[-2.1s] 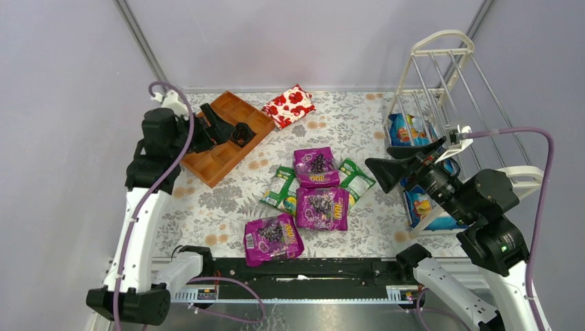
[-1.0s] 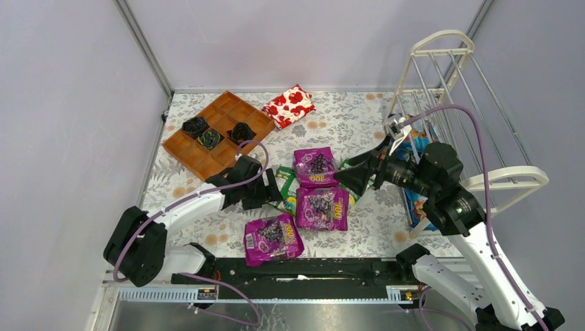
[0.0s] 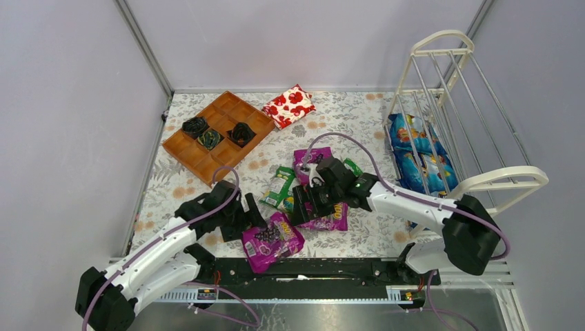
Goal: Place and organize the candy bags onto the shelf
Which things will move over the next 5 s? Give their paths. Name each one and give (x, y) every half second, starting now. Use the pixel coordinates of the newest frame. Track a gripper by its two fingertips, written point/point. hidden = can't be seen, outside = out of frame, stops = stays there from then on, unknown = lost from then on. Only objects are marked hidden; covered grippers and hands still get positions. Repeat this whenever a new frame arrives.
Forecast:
purple candy bag: (272, 242) (278, 243) (280, 232) (290, 216) (296, 221) (296, 222) (296, 221) (294, 215) (293, 208) (290, 208) (288, 209)
purple candy bag: (322, 208) (322, 208) (324, 208) (330, 206) stops
robot's left gripper: (245, 235)/(266, 225) (257, 231)/(266, 226) (259, 221)/(272, 214) (261, 191)/(281, 186) (286, 185)/(300, 187) (295, 192)/(305, 193) (304, 197)/(307, 198) (299, 197)/(299, 197) (298, 192)/(298, 192) stops
robot's right gripper: (291, 224)/(309, 218) (292, 235)/(298, 234) (294, 223)/(294, 223) (304, 209)/(304, 209) (306, 218)/(306, 218) (305, 218)/(305, 218) (306, 217)/(306, 217) (302, 212)/(319, 198) (293, 209)/(313, 201) (288, 209)/(303, 199) (284, 211)/(298, 199)

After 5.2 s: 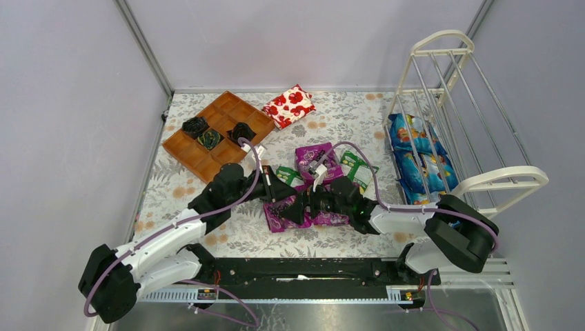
purple candy bag: (287, 209) (286, 208) (287, 207) (291, 197) (307, 142) (343, 112) (384, 92) (410, 92) (421, 98) (426, 102) (432, 105)
robot's left gripper: (296, 190)/(296, 190) (297, 187)/(297, 187) (297, 179)/(299, 180) (267, 146)/(286, 149) (230, 138)/(255, 140) (234, 146)/(260, 150) (235, 149)/(263, 154) stops
robot's right gripper: (281, 214)/(294, 201) (283, 213)/(291, 204) (284, 210)/(291, 203) (289, 205)/(297, 201) (298, 152)/(310, 148) (344, 97)/(357, 92) (377, 88)/(384, 81) (405, 95)/(411, 87) (414, 104)/(421, 97) (418, 107)/(424, 99) (427, 105)/(433, 97)

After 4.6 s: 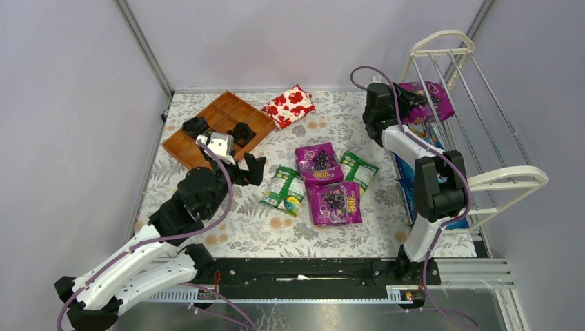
purple candy bag: (334, 204) (334, 204) (334, 204) (334, 204) (334, 204) (334, 204) (334, 204) (334, 204) (334, 204) (333, 204) (321, 207)
robot's left gripper: (237, 150)/(265, 156) (237, 150)/(265, 157) (237, 150)/(265, 157) (237, 150)/(265, 157) (237, 150)/(265, 157) (237, 150)/(266, 157) (238, 150)/(266, 157) (240, 151)/(268, 158) (246, 153)/(274, 160) (265, 158)/(291, 167) (266, 177)/(292, 176)
robot's right gripper: (420, 105)/(426, 98) (428, 109)/(434, 100) (416, 115)/(431, 98) (404, 115)/(421, 98) (395, 108)/(412, 95) (404, 102)/(410, 97) (406, 94)/(411, 90) (366, 109)/(383, 93) (326, 179)/(351, 172) (340, 189)/(364, 193) (312, 199)/(332, 199)

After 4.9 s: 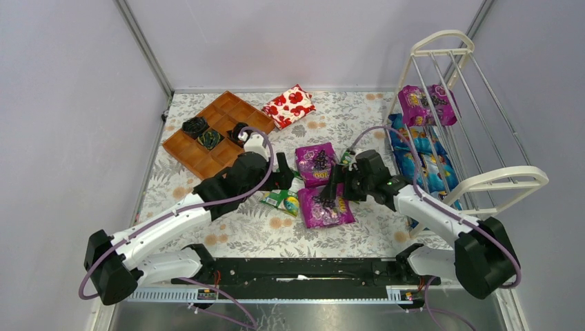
purple candy bag: (325, 206) (294, 216) (293, 216) (293, 217) (294, 215) (296, 209) (304, 209) (306, 207) (306, 206) (305, 206) (340, 178)
robot's left gripper: (267, 174)/(293, 174) (267, 186)/(291, 182) (297, 182)/(315, 184) (303, 193)/(310, 194) (304, 197)/(305, 197) (308, 186)/(308, 186) (315, 187)/(315, 187) (316, 183)/(316, 183) (316, 181)/(316, 181) (311, 177)/(318, 177) (271, 138)/(290, 141)
robot's right gripper: (321, 196)/(340, 197) (304, 202)/(322, 197) (326, 213)/(345, 208) (327, 215)/(346, 210) (327, 215)/(346, 210) (313, 208)/(329, 205) (305, 202)/(320, 198) (303, 206)/(319, 201) (299, 208)/(314, 203) (302, 207)/(312, 204) (311, 200)/(322, 196)

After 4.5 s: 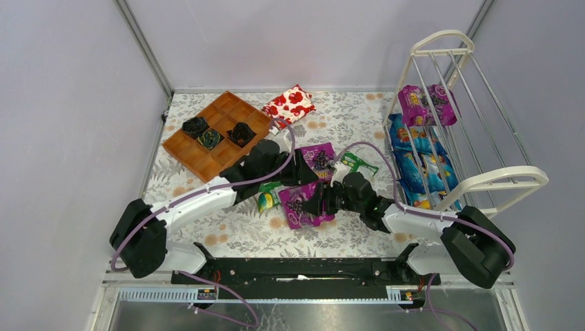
purple candy bag: (305, 206) (342, 176) (379, 147) (411, 126) (425, 131) (438, 136) (439, 137) (437, 136) (440, 136) (449, 131) (452, 136)
robot's left gripper: (310, 177)/(318, 177) (267, 136)/(287, 139) (238, 136)/(263, 142) (239, 141)/(263, 148) (246, 147)/(270, 156) (250, 151)/(275, 162) stops
robot's right gripper: (302, 207)/(312, 204) (312, 198)/(322, 194) (359, 137)/(375, 131) (405, 129)/(416, 120) (420, 128)/(429, 119) (430, 137)/(440, 129) (432, 147)/(441, 140) (430, 137)/(438, 130) (432, 137)/(440, 130) (444, 132)/(452, 126) (428, 141)/(450, 126)

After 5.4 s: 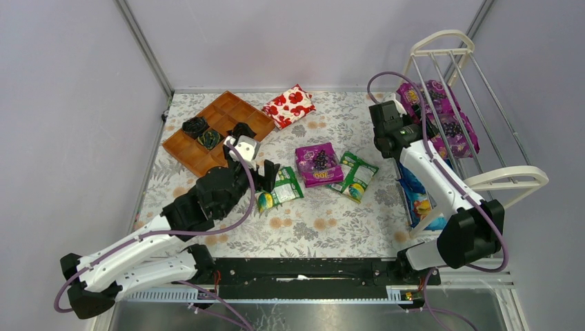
robot's left gripper: (254, 153)/(279, 164) (254, 153)/(279, 164) (255, 154)/(280, 165) (255, 154)/(280, 165) (256, 154)/(281, 165) (257, 154)/(281, 165) (250, 151)/(277, 161) (268, 162)/(295, 167) (295, 176)/(319, 180) (306, 165)/(321, 184) (311, 175)/(315, 181)
robot's right gripper: (415, 143)/(437, 131) (422, 140)/(429, 136) (424, 137)/(424, 137) (419, 140)/(419, 140) (419, 141)/(419, 141) (410, 146)/(416, 143) (358, 150)/(376, 140) (334, 192)/(358, 182) (338, 191)/(362, 182) (346, 191)/(371, 182) (348, 191)/(373, 183)

